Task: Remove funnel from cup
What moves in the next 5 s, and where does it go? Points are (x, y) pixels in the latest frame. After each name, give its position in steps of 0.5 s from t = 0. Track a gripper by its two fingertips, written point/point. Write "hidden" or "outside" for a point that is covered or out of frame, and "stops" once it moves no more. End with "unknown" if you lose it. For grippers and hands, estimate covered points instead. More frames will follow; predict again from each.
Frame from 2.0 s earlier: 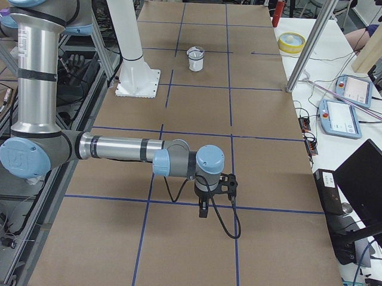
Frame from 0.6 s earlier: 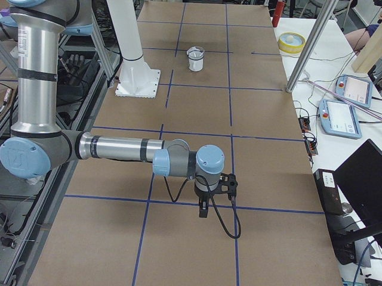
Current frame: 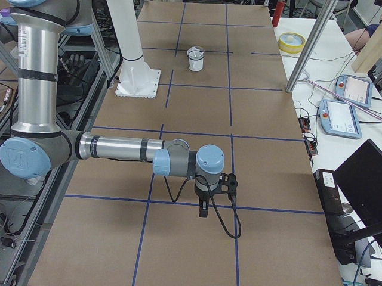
clear glass funnel: (196, 54) (196, 54) (196, 54) (196, 54) (196, 54) (196, 54) (196, 54) (195, 54) (202, 49) (212, 42) (225, 43)
robot's left gripper: outside/(215, 2) (214, 11)/(219, 14) (214, 29)/(223, 31) (206, 41)/(216, 45) (199, 50)/(208, 55) (199, 54)/(206, 58) (198, 56)/(202, 59) (199, 58)/(200, 58) (202, 51)/(203, 52) (228, 40)/(228, 40) (250, 47)/(250, 47)

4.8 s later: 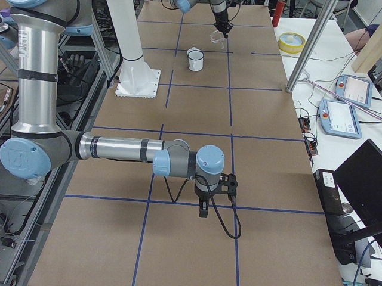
clear glass funnel: (217, 38) (236, 50) (244, 57) (245, 59) (244, 60) (243, 62) stops
robot's left gripper: (244, 43)/(244, 43) (250, 52)/(251, 52) (251, 54)/(251, 54) (247, 57)/(248, 57) (242, 60)/(245, 58) (224, 52)/(233, 53) (208, 43)/(216, 47) (196, 46)/(203, 52) (189, 47)/(196, 53) (191, 48)/(197, 53) (192, 50)/(197, 53)

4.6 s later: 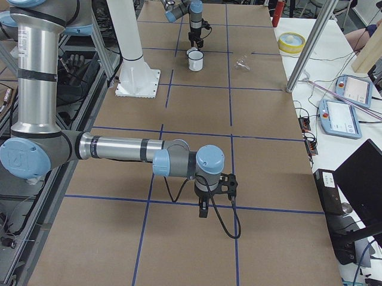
robot's left gripper: (192, 49)/(198, 53) (192, 50)/(196, 53) (192, 51)/(195, 54) (192, 48)/(194, 50) (195, 38)/(198, 40) (196, 44)/(200, 46) (194, 48)/(197, 50) (194, 50)/(197, 52) (194, 51)/(198, 53) (195, 52)/(198, 54) (193, 47)/(201, 53)

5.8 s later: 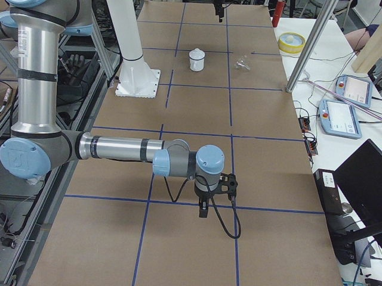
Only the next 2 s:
robot's left gripper: (217, 16)/(220, 23) outside/(224, 1) outside/(212, 1) outside/(205, 1) outside

